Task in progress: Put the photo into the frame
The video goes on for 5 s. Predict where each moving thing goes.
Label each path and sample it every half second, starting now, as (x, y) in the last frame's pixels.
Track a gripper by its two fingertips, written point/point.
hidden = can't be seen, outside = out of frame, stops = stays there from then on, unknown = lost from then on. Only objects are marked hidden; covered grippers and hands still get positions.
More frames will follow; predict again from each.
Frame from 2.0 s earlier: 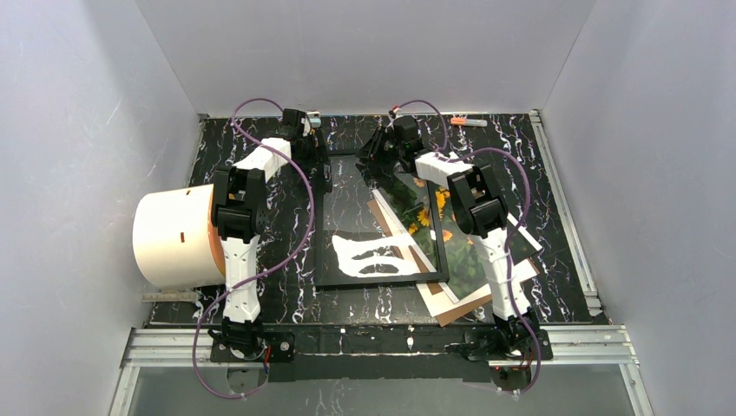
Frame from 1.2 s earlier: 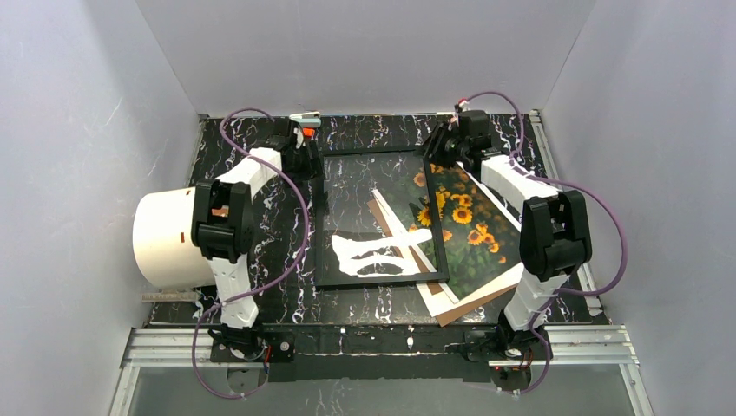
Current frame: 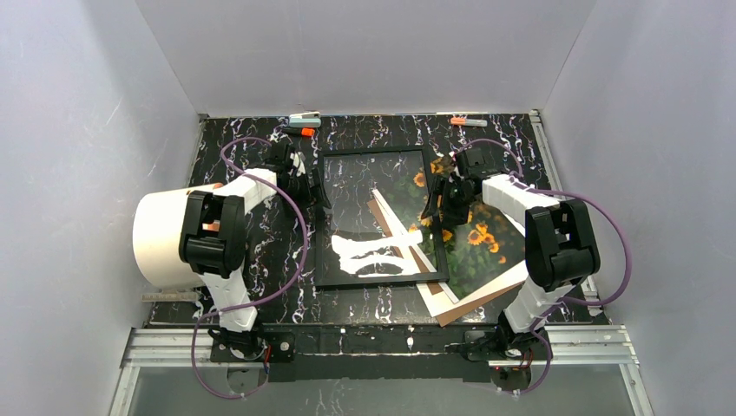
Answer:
black picture frame: (378, 216) (370, 216) (341, 211) (324, 206) (321, 205) (321, 205) (321, 205) (316, 203) stops
sunflower photo: (453, 224) (453, 224) (453, 224) (453, 224) (453, 224) (453, 224) (453, 224) (445, 210) (442, 203) stops
white mat border: (450, 232) (450, 232) (450, 232) (450, 232) (450, 232) (450, 232) (450, 232) (443, 220) (440, 214) stops
brown backing board: (451, 238) (451, 238) (451, 238) (451, 238) (451, 238) (451, 238) (451, 238) (443, 224) (439, 216) stops
robot's left gripper: (308, 216)/(330, 207) (307, 223)/(327, 214) (269, 221)/(299, 213) (267, 206)/(299, 196) (335, 191)/(364, 185) (415, 222)/(441, 226) (433, 242)/(456, 249) (432, 221)/(456, 228) (431, 213)/(454, 219) (431, 213)/(454, 219) (410, 219)/(436, 225)
robot's right gripper: (423, 217)/(441, 224) (418, 231)/(433, 235) (389, 228)/(401, 232) (368, 210)/(387, 214) (458, 196)/(478, 208) (526, 234)/(545, 259) (510, 262)/(523, 289) (500, 237)/(511, 264) (505, 232)/(513, 246) (512, 235)/(517, 242) (464, 239)/(476, 249)

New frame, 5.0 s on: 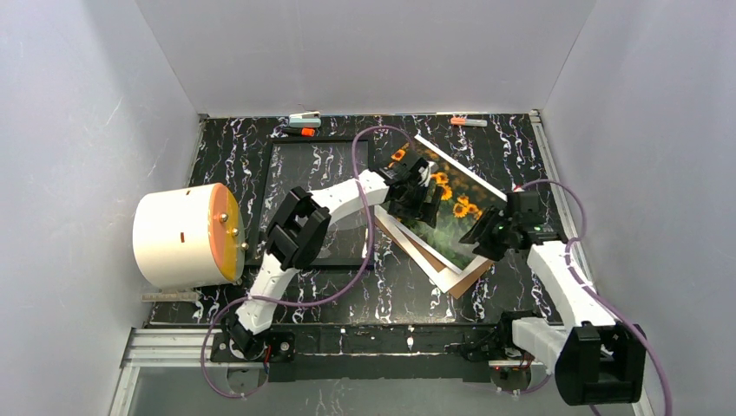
sunflower photo: (442, 201) (442, 201) (442, 201) (442, 201) (442, 201) (442, 202) (442, 203) (442, 204) (443, 216) (442, 223) (442, 226)
white mat border: (439, 214) (439, 214) (439, 214) (439, 214) (439, 214) (439, 215) (438, 216) (438, 217) (439, 234) (437, 241) (436, 245)
robot's left gripper: (407, 219)/(434, 225) (348, 177)/(379, 172) (331, 174)/(362, 166) (330, 176)/(361, 168) (330, 192)/(361, 184) (350, 221)/(378, 211) (347, 221)/(374, 210) (340, 224)/(367, 210) (344, 235)/(370, 222) (351, 256)/(379, 247) (367, 288)/(389, 283)
robot's right gripper: (461, 241)/(474, 250) (414, 256)/(435, 251) (422, 276)/(437, 264) (423, 276)/(435, 266) (427, 273)/(433, 268) (417, 274)/(423, 270) (410, 262)/(425, 254) (407, 267)/(419, 260) (393, 275)/(401, 272) (385, 269)/(403, 267) (397, 288)/(416, 290)

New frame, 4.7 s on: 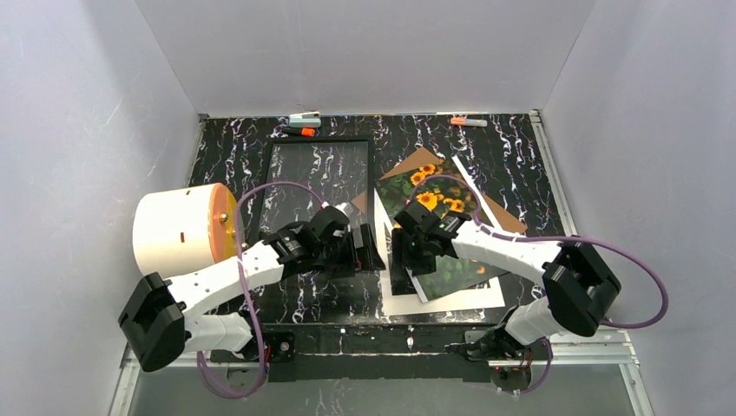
sunflower photo: (442, 226) (442, 226) (442, 226) (442, 223) (444, 206) stops
robot's left gripper: (355, 272)/(384, 265) (384, 298)/(402, 296) (372, 297)/(390, 293) (371, 298)/(389, 293) (364, 293)/(384, 288) (378, 288)/(398, 282) (390, 289)/(406, 284) (403, 273)/(421, 272) (457, 253)/(474, 257) (462, 254)/(478, 258) (459, 260)/(472, 264)
robot's right gripper: (392, 273)/(412, 274) (410, 279)/(429, 282) (405, 263)/(420, 265) (402, 285)/(417, 286) (425, 264)/(442, 267) (399, 267)/(415, 270) (389, 272)/(403, 276) (449, 243)/(470, 259) (508, 246)/(526, 272) (489, 266)/(502, 296) (483, 254)/(492, 284)

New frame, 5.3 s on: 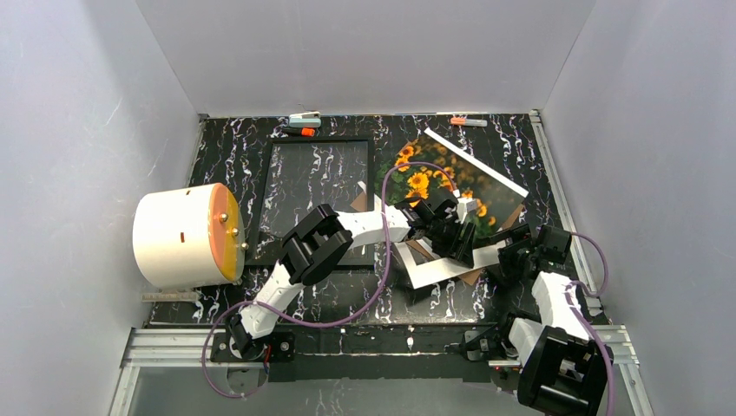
sunflower photo: (445, 194) (445, 195) (444, 193) (444, 189) (443, 185) (447, 184) (460, 173) (480, 146) (462, 158) (469, 164) (469, 164)
white mat border: (442, 221) (442, 218) (442, 212) (446, 196) (448, 189) (454, 177) (466, 156) (496, 132) (514, 116) (525, 89) (451, 124)
robot's left gripper: (459, 262)/(473, 267) (461, 261)/(466, 261) (478, 258)/(478, 258) (492, 223)/(493, 223) (495, 210)/(496, 210) (487, 206)/(489, 201) (448, 180)/(457, 166) (411, 181)/(430, 167) (392, 183)/(414, 170) (382, 186)/(407, 175) (331, 171)/(363, 166)
robot's right gripper: (480, 238)/(488, 265) (485, 237)/(494, 266) (499, 221)/(509, 251) (504, 209)/(516, 240) (502, 182)/(506, 198) (505, 181)/(505, 181) (524, 134)/(524, 134) (536, 96)/(536, 96) (530, 88)/(530, 88) (561, 43)/(561, 43) (478, 67)/(479, 67)

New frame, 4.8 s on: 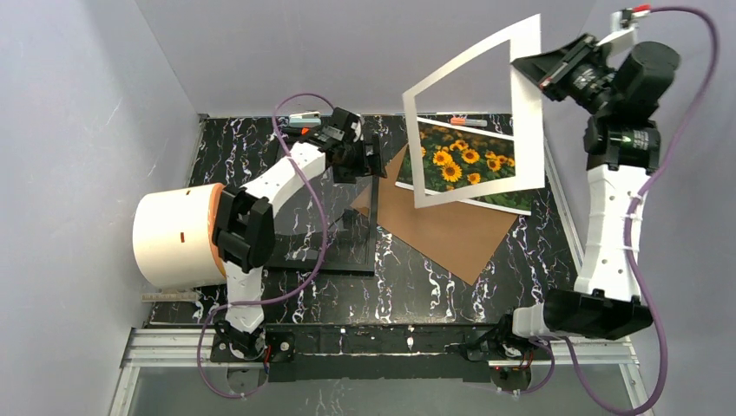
white mat border: (476, 118) (398, 135) (385, 163) (371, 190) (365, 194) (364, 192) (362, 189) (361, 198) (361, 208) stops
robot's left gripper: (355, 181)/(385, 175) (269, 154)/(305, 144) (248, 143)/(286, 130) (294, 163)/(327, 157) (319, 156)/(348, 157) (332, 152)/(355, 158) (335, 149)/(345, 151) (328, 155)/(338, 156) (322, 156)/(335, 157) (321, 160)/(337, 160) (321, 169)/(337, 168)
robot's right gripper: (513, 60)/(514, 60) (415, 80)/(415, 80) (384, 119)/(385, 119) (383, 140)/(386, 142) (380, 133)/(380, 134) (378, 133)/(378, 133) (377, 129)/(378, 132) (411, 128)/(420, 142) (425, 144)/(439, 159) (420, 184)/(430, 198) (418, 193)/(428, 208)

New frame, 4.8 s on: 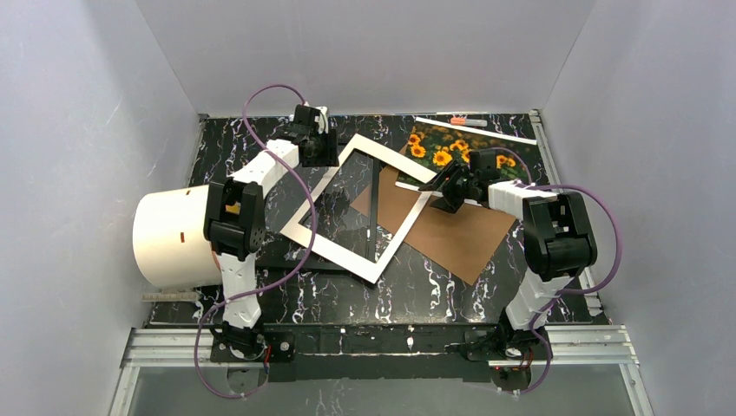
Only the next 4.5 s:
white mat border: (361, 208) (361, 208) (356, 199) (350, 195) (338, 201) (323, 201) (320, 202) stops
robot's left gripper: (321, 164)/(337, 164) (321, 170)/(337, 169) (316, 165)/(334, 163) (304, 149)/(325, 145) (300, 144)/(322, 139) (295, 147)/(318, 142) (293, 148)/(316, 143) (292, 148)/(316, 143) (292, 148)/(316, 144) (328, 161)/(342, 157)
robot's right gripper: (420, 189)/(430, 203) (412, 193)/(420, 205) (408, 194)/(408, 194) (394, 170)/(394, 170) (378, 172)/(378, 172) (363, 176)/(363, 176) (359, 177)/(359, 177) (355, 176)/(357, 178) (356, 170)/(367, 179) (378, 172)/(383, 175)

